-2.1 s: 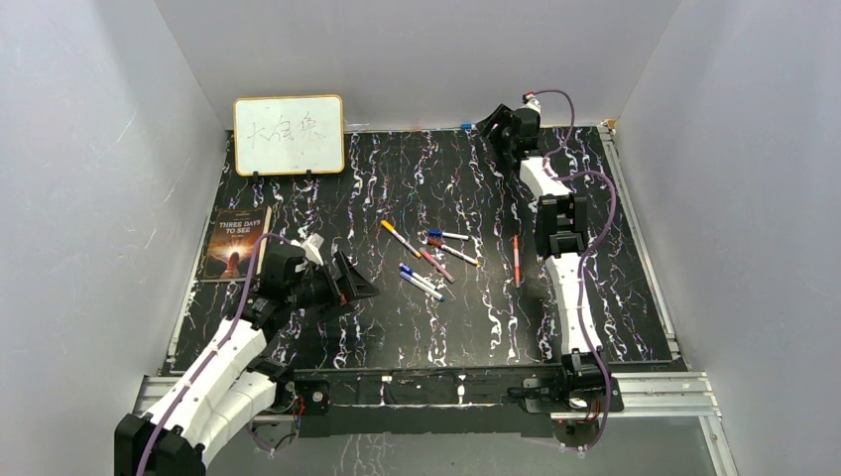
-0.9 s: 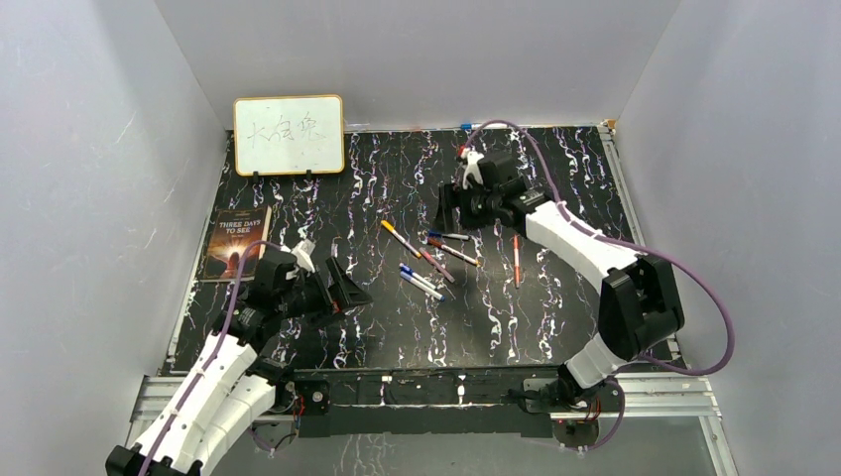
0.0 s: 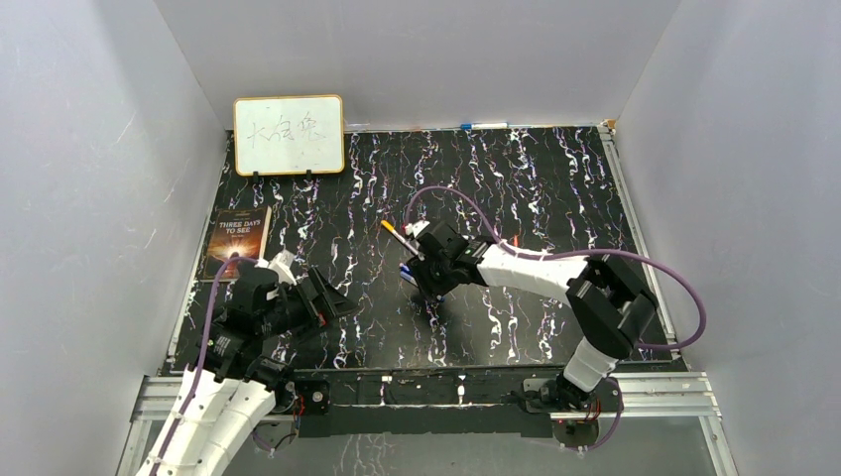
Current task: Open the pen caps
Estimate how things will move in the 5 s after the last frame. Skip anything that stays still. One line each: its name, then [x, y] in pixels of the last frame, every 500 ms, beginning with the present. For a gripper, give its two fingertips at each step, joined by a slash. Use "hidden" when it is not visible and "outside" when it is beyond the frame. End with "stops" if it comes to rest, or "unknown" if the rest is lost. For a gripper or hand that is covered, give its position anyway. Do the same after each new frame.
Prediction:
white marker with purple-blue cap: [418, 276] [418, 276] hidden hidden [401, 129] stops
white marker with red-brown cap: hidden hidden hidden hidden hidden hidden [453, 252] [453, 252] [454, 258] [454, 269] [452, 275]
robot's right gripper: [423, 295]/[436, 287] [423, 297]/[436, 288] [418, 294]/[429, 286] [422, 297]/[424, 295] [418, 303]/[434, 292] [436, 244]/[470, 234] [441, 236]/[474, 228] [420, 201]/[449, 195] [425, 239]/[448, 233] [422, 269]/[444, 260] [419, 296]/[434, 288]

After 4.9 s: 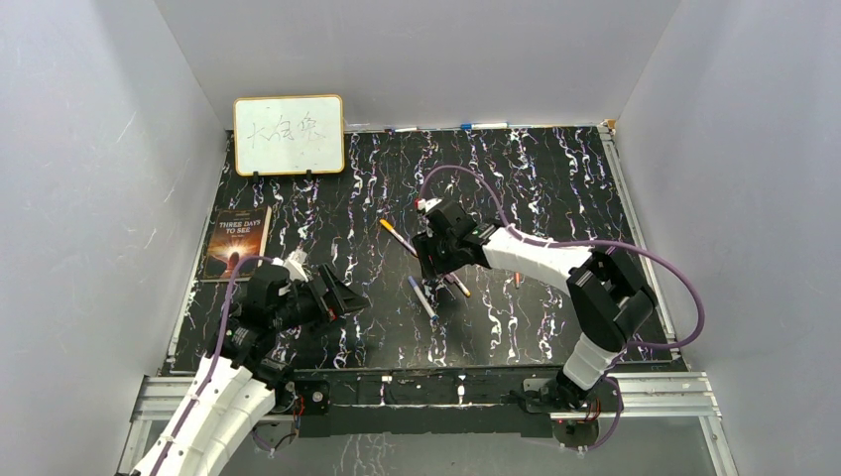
white marker with light blue end: [423, 297] [423, 297] [419, 299] [401, 305] [384, 311] [380, 314] [378, 319] [377, 321] [378, 322] [396, 325] [424, 343]
robot's left gripper: [346, 320]/[368, 301] [344, 324]/[366, 305] [345, 323]/[367, 303] [353, 310]/[371, 287] [357, 299]/[369, 282] [362, 295]/[368, 287] [372, 295]/[373, 294] [374, 298]/[379, 292] [376, 295]/[377, 293] [383, 296]/[384, 294] [396, 290]/[397, 288]
robot's right gripper: [423, 275]/[441, 267] [418, 305]/[432, 297] [422, 301]/[425, 300] [396, 309]/[399, 308] [381, 315]/[383, 314] [379, 317]/[381, 316] [375, 320]/[378, 319] [377, 322]/[380, 321] [376, 322]/[379, 321] [367, 321]/[379, 314] [388, 316]/[391, 314]

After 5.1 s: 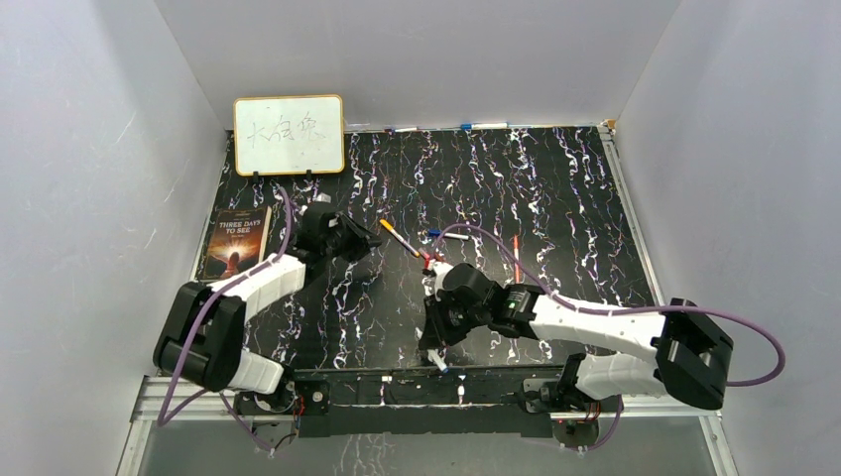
white marker with light blue end: [431, 350] [487, 290] [508, 273] stops
white marker with dark blue cap: [448, 235] [448, 235] [448, 235] [448, 235] [448, 235] [448, 235] [447, 240] [444, 252] [419, 246] [390, 273] [391, 272]
robot's left gripper: [381, 241]/[382, 239] [354, 249]/[356, 248] [339, 265]/[341, 264] [331, 259]/[347, 255] [325, 246]/[356, 236] [322, 246]/[358, 234] [326, 248]/[362, 235] [352, 260]/[380, 241] [382, 256]/[404, 235] [390, 252]/[401, 242] [393, 252]/[395, 250]
robot's right gripper: [421, 344]/[424, 342] [488, 259]/[492, 259] [508, 259]/[514, 259] [499, 250]/[514, 250] [449, 235]/[465, 229] [440, 229]/[456, 221] [443, 240]/[451, 236] [445, 250]/[448, 249] [396, 262]/[398, 262] [388, 268]/[390, 267] [385, 268]/[394, 266]

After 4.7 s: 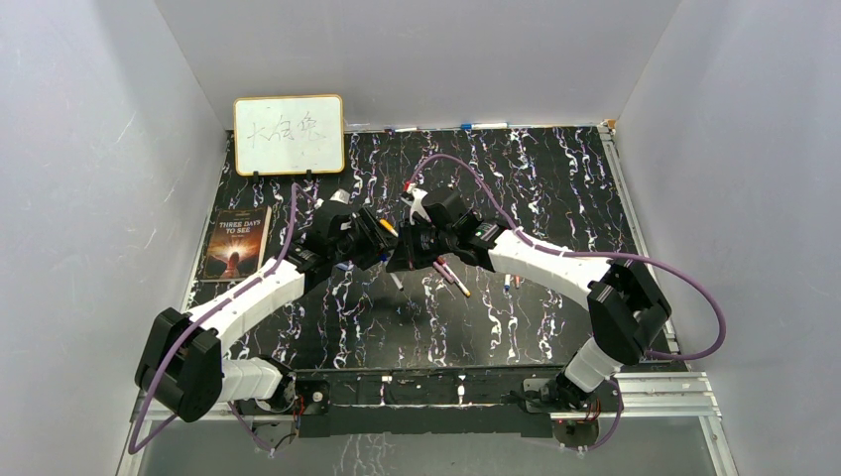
white marker with dark blue cap: [390, 272] [392, 272] [398, 274] [414, 294] [450, 296] [490, 267] [494, 268] [486, 269] stops
robot's left gripper: [390, 251]/[400, 243] [393, 252]/[395, 250] [394, 254]/[396, 252] [371, 225]/[372, 223] [345, 218]/[347, 216] [335, 261]/[338, 260] [326, 263]/[342, 254] [316, 249]/[347, 232] [317, 256]/[348, 238] [321, 260]/[351, 241] [324, 262]/[353, 243]
robot's right gripper: [388, 268]/[390, 267] [385, 269]/[395, 267] [391, 276]/[393, 275] [409, 301]/[411, 301] [449, 279]/[452, 279] [492, 265]/[496, 265] [491, 263]/[505, 262] [452, 268]/[465, 264] [455, 275]/[466, 270] [455, 276]/[465, 272] [459, 285]/[467, 282]

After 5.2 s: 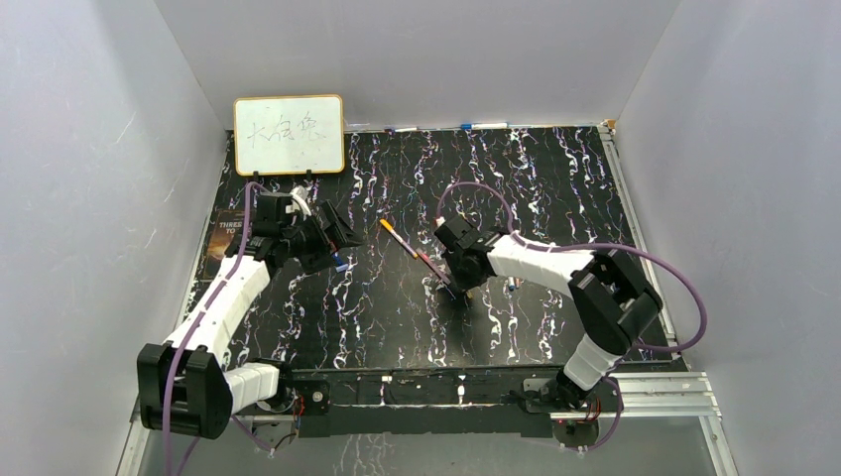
white marker with red-brown cap: [457, 275] [415, 247] [413, 259] [409, 266] [407, 271] [411, 278] [439, 311] [492, 267] [499, 265] stops
robot's left gripper: [337, 261]/[363, 241] [387, 269]/[409, 249] [388, 257]/[410, 236] [405, 238]/[407, 236] [404, 244]/[406, 243] [379, 235]/[381, 233] [349, 224]/[351, 222] [338, 261]/[340, 260] [332, 265]/[344, 260] [319, 241]/[349, 225] [321, 250]/[352, 232]
robot's right gripper: [464, 287]/[467, 286] [421, 267]/[424, 266] [415, 275]/[417, 274] [415, 279]/[417, 278] [398, 280]/[412, 276] [410, 312]/[413, 311] [447, 278]/[451, 278] [496, 262]/[500, 262] [494, 262]/[511, 261] [445, 250]/[466, 242] [434, 271]/[451, 261]

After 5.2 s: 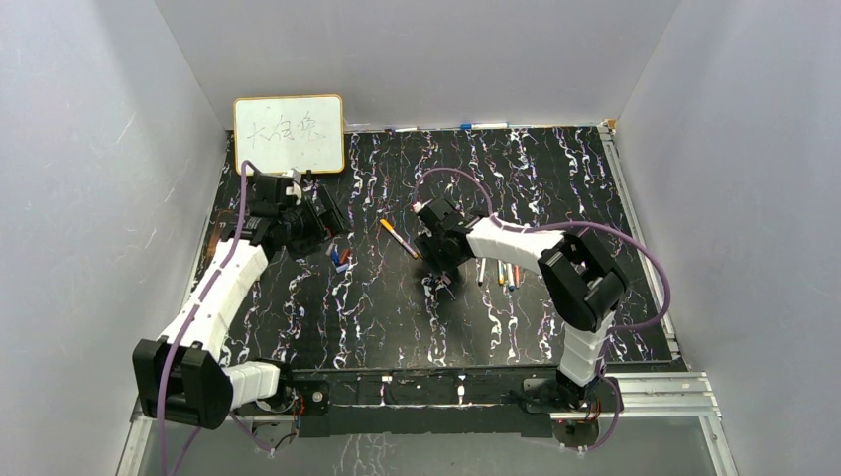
pink pen: [434, 267] [435, 267] [416, 261] [388, 272] [388, 276] [390, 280] [392, 285] stops
robot's left gripper: [320, 247]/[351, 228] [329, 267]/[357, 249] [354, 278]/[374, 255] [363, 270]/[382, 246] [359, 260]/[376, 236] [377, 267]/[395, 251] [388, 262]/[393, 258] [390, 266]/[393, 264] stops
robot's right gripper: [436, 272]/[454, 262] [434, 266]/[436, 265] [404, 254]/[406, 253] [386, 275]/[388, 274] [385, 282]/[387, 282] [385, 293]/[387, 293] stops

